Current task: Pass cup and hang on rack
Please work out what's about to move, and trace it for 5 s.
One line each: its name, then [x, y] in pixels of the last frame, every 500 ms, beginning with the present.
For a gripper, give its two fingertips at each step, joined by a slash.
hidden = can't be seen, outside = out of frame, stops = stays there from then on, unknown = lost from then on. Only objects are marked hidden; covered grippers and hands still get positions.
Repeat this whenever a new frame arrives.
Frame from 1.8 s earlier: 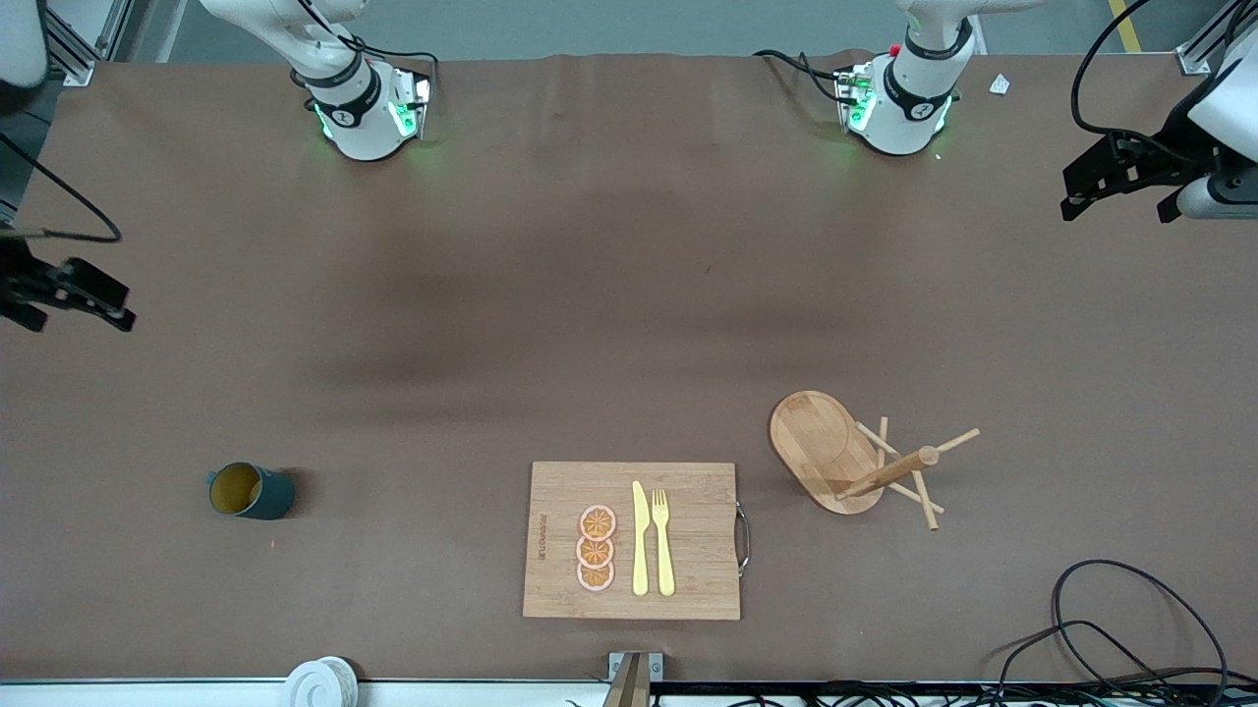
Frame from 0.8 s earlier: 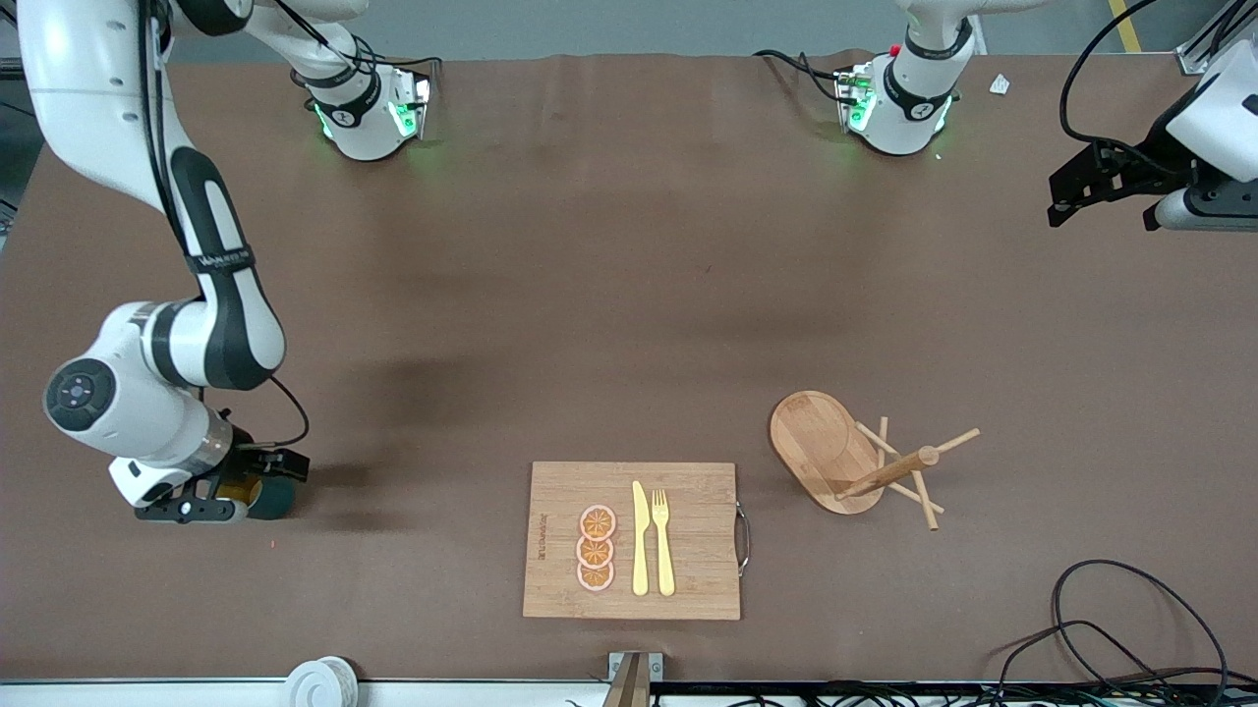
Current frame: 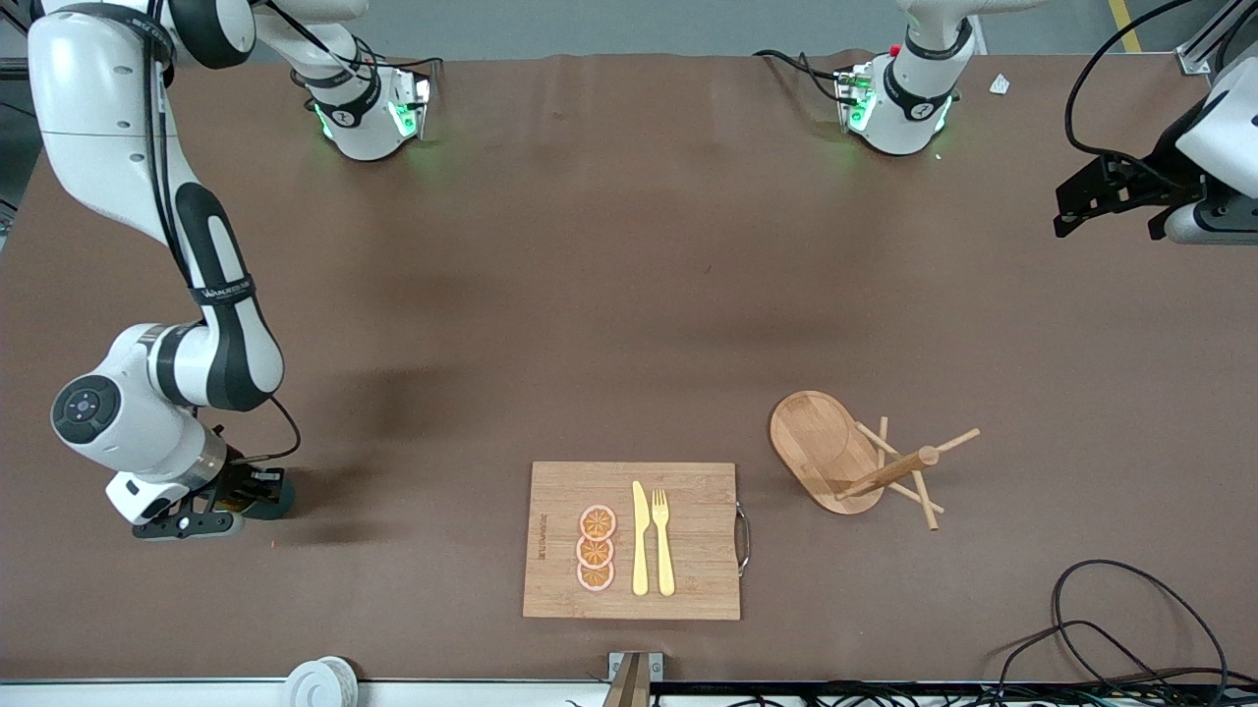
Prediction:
dark teal cup: [252, 491] [328, 481] [436, 454] [636, 378] [712, 346] stops
robot's left gripper: [1060, 231]/[1146, 233] [1051, 240]/[1137, 243] [1047, 246]/[1132, 249] [1053, 248]/[1137, 249] [1045, 259]/[1127, 261] [1049, 256]/[1133, 258] [993, 240]/[1077, 245] [857, 277]/[934, 269] [717, 298]/[774, 275] [667, 310]/[712, 281] [669, 325]/[708, 291]
robot's right gripper: [255, 499]/[272, 497] [276, 495]/[279, 495] [458, 455]/[460, 455] [655, 377]/[658, 377] [720, 340]/[727, 340] [663, 356]/[711, 365] [474, 406]/[540, 417] [288, 416]/[356, 425] [164, 351]/[238, 354] [108, 319]/[185, 321] [89, 305]/[168, 307]

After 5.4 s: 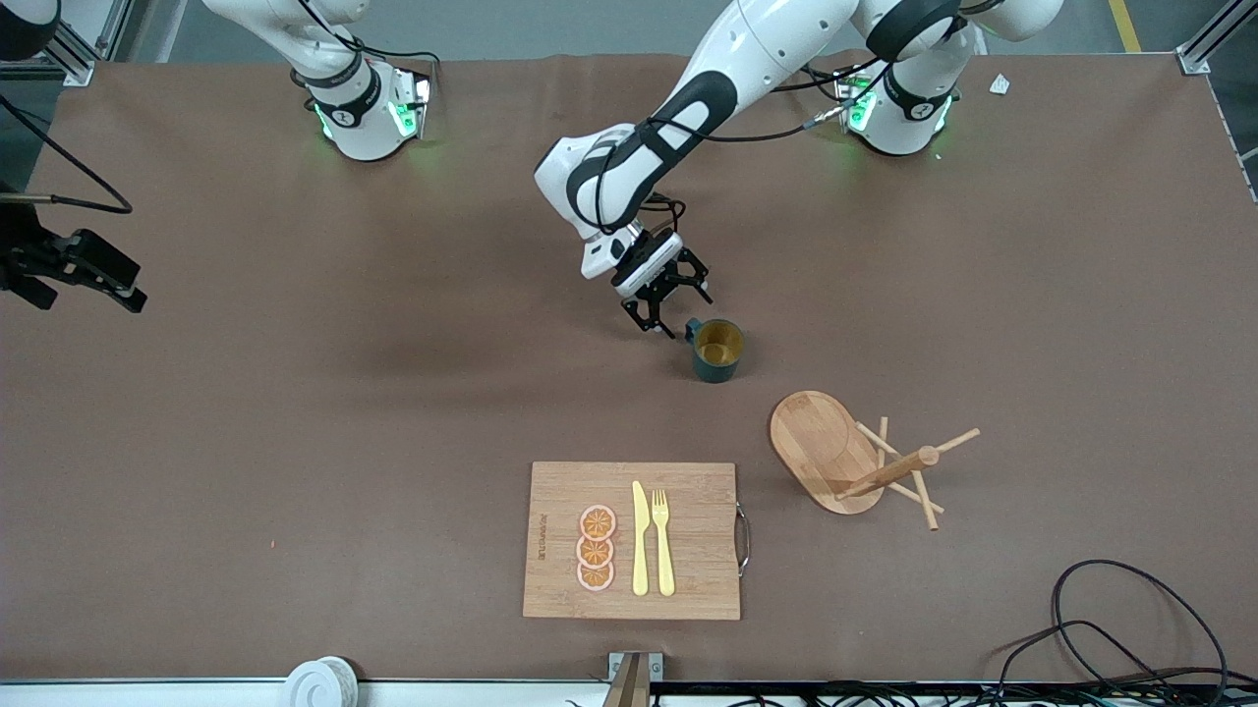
dark teal cup: [715, 350] [717, 352] [723, 356] [745, 368] [767, 380] [773, 389] [778, 399] [790, 414] [807, 429] [840, 442] [855, 448]
robot's left gripper: [674, 334]/[709, 302] [680, 345]/[708, 321] [692, 343]/[701, 336] [691, 365]/[700, 356] [732, 362]/[742, 351] [758, 372]/[765, 358] [794, 396]/[796, 380] [812, 420]/[814, 404] [824, 431]/[826, 416] [855, 440]/[857, 427] [876, 446]/[879, 432]
robot's right gripper: [56, 302]/[139, 306] [49, 305]/[133, 308] [43, 306]/[128, 310] [29, 305]/[114, 310] stops

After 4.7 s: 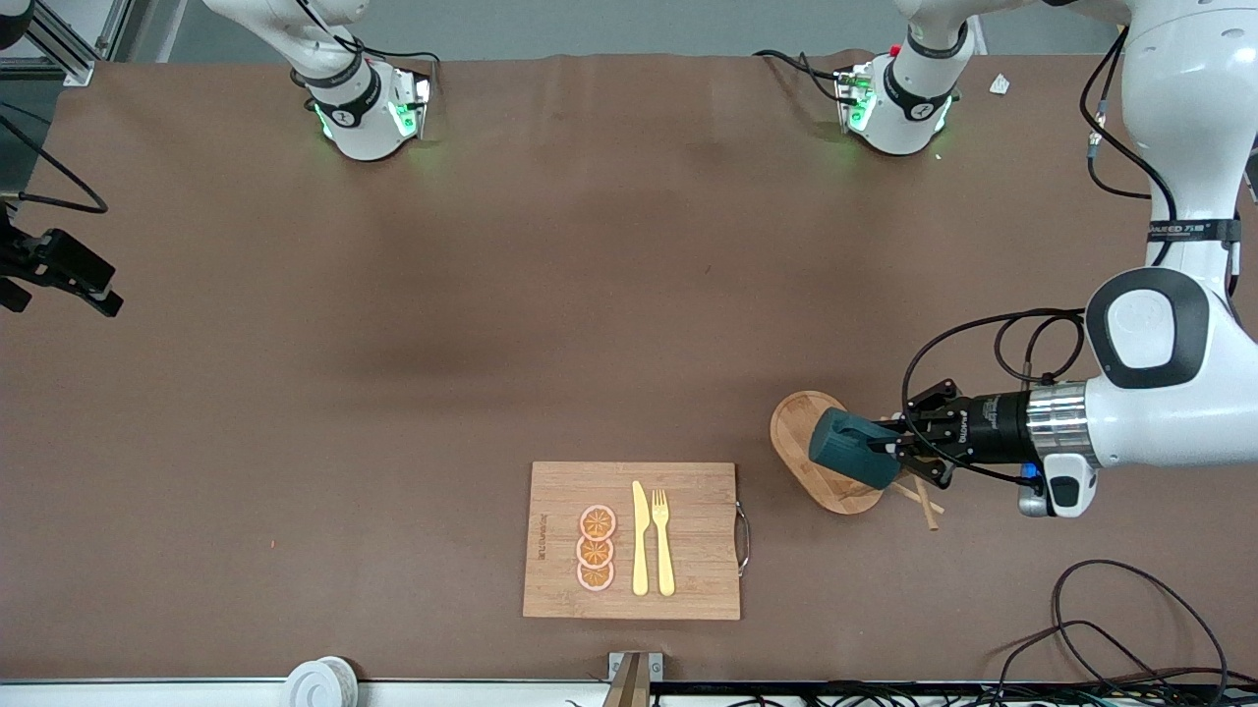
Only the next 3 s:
robot's left gripper: [872, 445]/[874, 431] [883, 449]/[885, 435] [884, 469]/[893, 416] [888, 442]/[907, 384] [933, 401]/[973, 354] [1040, 327]/[1116, 304] [1106, 244]/[1201, 237]

